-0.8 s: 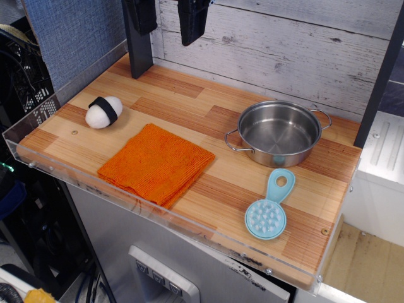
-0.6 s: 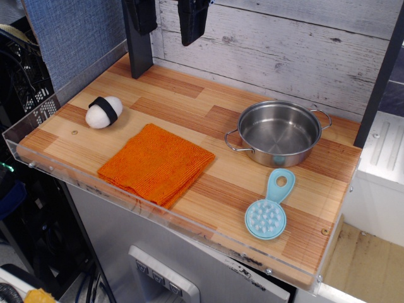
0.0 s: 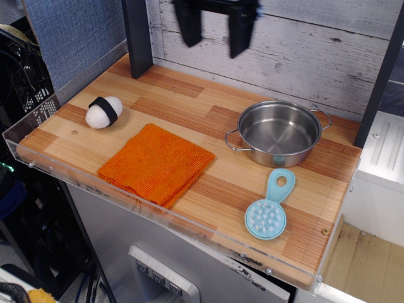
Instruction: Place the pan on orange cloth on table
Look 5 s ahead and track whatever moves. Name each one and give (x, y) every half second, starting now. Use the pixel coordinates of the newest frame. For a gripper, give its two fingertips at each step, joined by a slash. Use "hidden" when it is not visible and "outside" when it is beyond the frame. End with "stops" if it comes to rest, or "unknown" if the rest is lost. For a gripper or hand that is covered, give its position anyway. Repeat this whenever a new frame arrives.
silver pan with two handles: (279, 133) (279, 133) (279, 133) (279, 133) (273, 130) (274, 131) (240, 61) (195, 63) (161, 109) (152, 126) (147, 137)
black robot gripper: (193, 45)/(235, 56) (209, 78)/(248, 93) (214, 98)/(251, 114) (221, 117)/(257, 131) (226, 127)/(252, 138) (231, 125)/(242, 129) (197, 65)/(204, 68) (149, 66)/(157, 69) (117, 106)/(125, 109) (112, 121)/(120, 125) (108, 131)/(116, 135)

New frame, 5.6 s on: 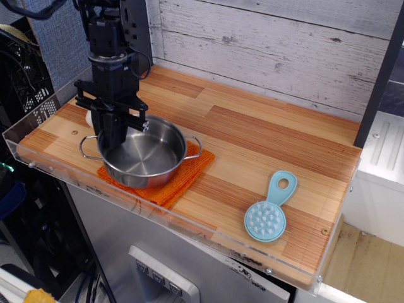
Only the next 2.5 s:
black robot gripper: (104, 144)/(112, 147) (100, 134)/(123, 141) (87, 75)/(128, 82) (109, 27)/(152, 35) (117, 10)/(159, 20) (118, 7)/(159, 18)

